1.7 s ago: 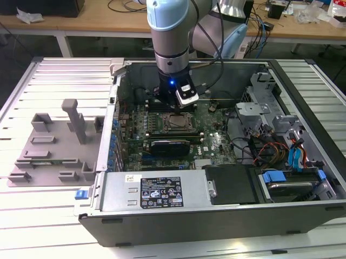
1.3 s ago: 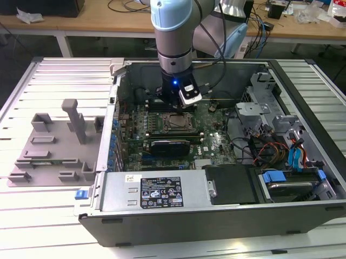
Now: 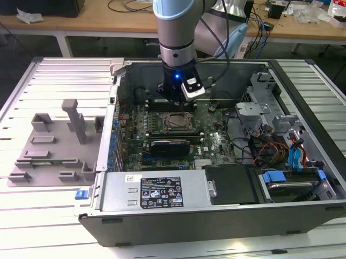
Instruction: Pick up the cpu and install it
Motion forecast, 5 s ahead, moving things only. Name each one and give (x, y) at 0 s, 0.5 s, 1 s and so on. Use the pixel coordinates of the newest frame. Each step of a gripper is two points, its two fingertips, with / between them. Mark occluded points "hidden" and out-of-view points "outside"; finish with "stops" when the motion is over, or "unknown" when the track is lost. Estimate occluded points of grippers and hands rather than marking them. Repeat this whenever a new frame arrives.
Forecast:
gripper: (182, 111)/(182, 111) (182, 115)/(182, 115) (180, 119)/(179, 119) (179, 120)/(179, 120) (180, 115)/(180, 115) stops

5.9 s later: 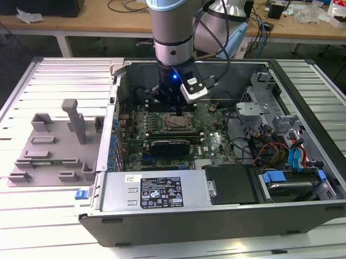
gripper: (180, 115)/(180, 115) (180, 117)/(180, 117) (180, 121)/(180, 121) (180, 124)/(179, 124) (178, 125)/(178, 125) (171, 127)/(170, 127) (167, 128)/(167, 129) (166, 131)/(166, 131) (167, 131)/(166, 131) (164, 131)/(164, 132) (164, 131)/(163, 131)

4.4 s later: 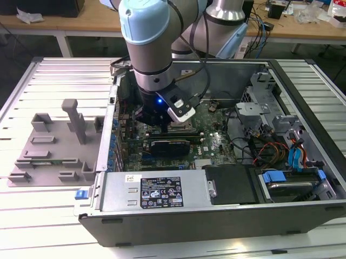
gripper: (165, 131)/(164, 131) (164, 131)/(164, 131) (163, 131)/(162, 131) (163, 130)/(163, 130) (163, 126)/(163, 126) (163, 118)/(163, 118) (163, 116)/(163, 116) (161, 117)/(160, 117) (162, 117)/(162, 117) (171, 117)/(171, 117) (170, 118)/(170, 118)

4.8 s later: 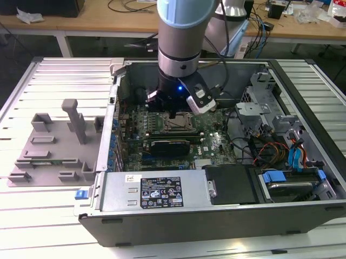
gripper: (173, 117)/(173, 117) (173, 118)/(173, 118) (178, 120)/(178, 120) (178, 123)/(177, 123) (174, 126)/(174, 126) (174, 126)/(174, 126) (173, 128)/(173, 128) (170, 129)/(170, 129) (168, 132)/(168, 132) (167, 132)/(167, 132) (165, 132)/(164, 132)

